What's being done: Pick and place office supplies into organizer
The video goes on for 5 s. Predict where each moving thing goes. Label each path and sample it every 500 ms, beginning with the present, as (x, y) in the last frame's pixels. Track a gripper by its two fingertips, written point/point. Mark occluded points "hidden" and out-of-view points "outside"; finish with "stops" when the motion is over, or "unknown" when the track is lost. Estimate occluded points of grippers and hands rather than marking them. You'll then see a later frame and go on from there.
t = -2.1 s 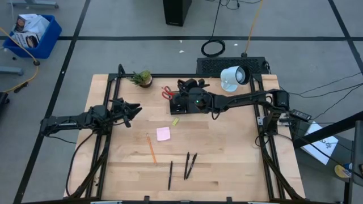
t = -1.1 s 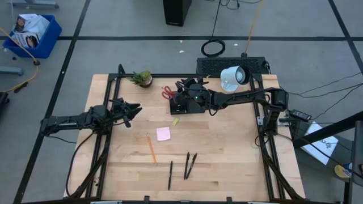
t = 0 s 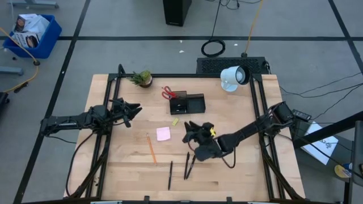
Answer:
robot's right gripper: (186, 122)/(190, 121) (185, 140)/(190, 140) (192, 145)/(198, 148) (191, 152)/(201, 158) (190, 154)/(201, 160) (191, 152)/(201, 158) (190, 153)/(200, 159) (189, 154)/(197, 159) (192, 155)/(195, 157) (191, 154)/(193, 154) (192, 151)/(194, 152)

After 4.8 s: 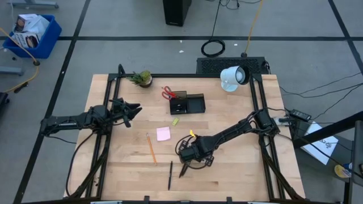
black pen: (189, 162) (189, 158) (188, 153) stops
robot's right gripper: (192, 152)/(193, 153) (193, 148)/(194, 149) (192, 143)/(194, 143) (189, 142)/(192, 143) (185, 140)/(194, 143) (186, 140)/(195, 144) (188, 142)/(196, 146) (191, 144)/(200, 149) (190, 144)/(198, 148) (191, 144)/(195, 146) (190, 144)/(191, 145)

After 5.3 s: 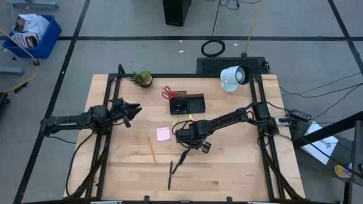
black pen: (187, 154) (190, 144) (192, 134) (191, 126) (188, 122) stops
robot's right gripper: (190, 144)/(191, 144) (195, 136)/(196, 136) (193, 123)/(194, 123) (184, 108)/(184, 108) (180, 108)/(180, 108) (182, 124)/(182, 124) (182, 160)/(182, 160) (187, 169)/(185, 166) (189, 160)/(185, 154) (190, 134)/(191, 128) (191, 125)/(193, 118)

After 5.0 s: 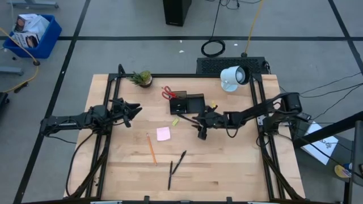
black pen: (188, 120) (188, 120) (188, 120) (188, 121) (187, 123) (189, 126) (191, 130) (183, 128) (177, 117) (174, 106) (171, 104)
robot's left gripper: (141, 104)/(142, 108) (141, 104)/(142, 108) (141, 104)/(142, 108) (141, 104)/(142, 108) (141, 104)/(142, 108) (141, 104)/(142, 108) (141, 104)/(142, 108) (140, 103)/(141, 106) (140, 103)/(140, 106) (143, 100)/(143, 104) (149, 98)/(149, 101)
robot's right gripper: (191, 125)/(193, 118) (196, 124)/(198, 118) (196, 125)/(197, 120) (192, 126)/(194, 122) (195, 129)/(196, 126) (195, 128)/(195, 127) (191, 131)/(192, 130) (186, 130)/(186, 129) (179, 118)/(180, 117) (176, 107)/(176, 106) (170, 105)/(170, 104)

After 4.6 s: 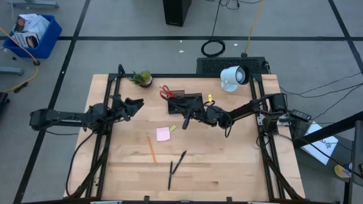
black pen: (173, 104) (170, 104) (167, 105) (164, 105) (161, 104) (160, 101) (163, 95) hidden hidden hidden hidden
robot's left gripper: (144, 99)/(144, 103) (151, 98)/(151, 100) (160, 97)/(161, 100) (161, 99)/(162, 100) (161, 98)/(161, 99) (160, 94)/(160, 95) (169, 88)/(170, 90) (178, 80)/(179, 81) (179, 84)/(181, 86) (180, 85)/(184, 90) (180, 86)/(184, 92)
robot's right gripper: (175, 105)/(176, 104) (168, 105)/(169, 104) (166, 106)/(167, 105) (166, 106)/(167, 105) (168, 114)/(169, 111) (180, 124)/(181, 120) (192, 131)/(193, 127) (193, 137)/(194, 134) stops

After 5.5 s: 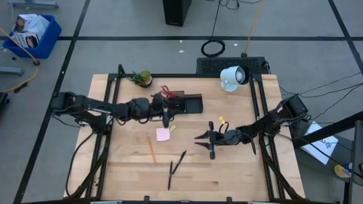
black pen: (179, 162) (179, 162) (179, 162) (178, 161) (177, 161) (178, 159) (179, 159) (179, 160) (177, 158) (175, 154) (173, 150)
slim black pen: (170, 176) (170, 176) (170, 176) (169, 175) (167, 175) (159, 175) stops
robot's left gripper: (179, 104)/(181, 110) (173, 118)/(176, 124) (172, 129)/(174, 135) (170, 132)/(171, 139) (170, 134)/(171, 141) (170, 134)/(171, 141) (171, 139)/(172, 143) (171, 149)/(172, 149) (168, 152)/(170, 152) (166, 155)/(169, 155) (166, 156)/(168, 156)
robot's right gripper: (194, 142)/(194, 139) (196, 155)/(194, 151) (188, 161)/(183, 153) (185, 159)/(180, 152) (184, 158)/(181, 154) (184, 156)/(183, 155) (183, 157)/(183, 155) (184, 159)/(183, 158) (181, 156)/(181, 155) (178, 151)/(178, 149) (177, 149)/(176, 148)

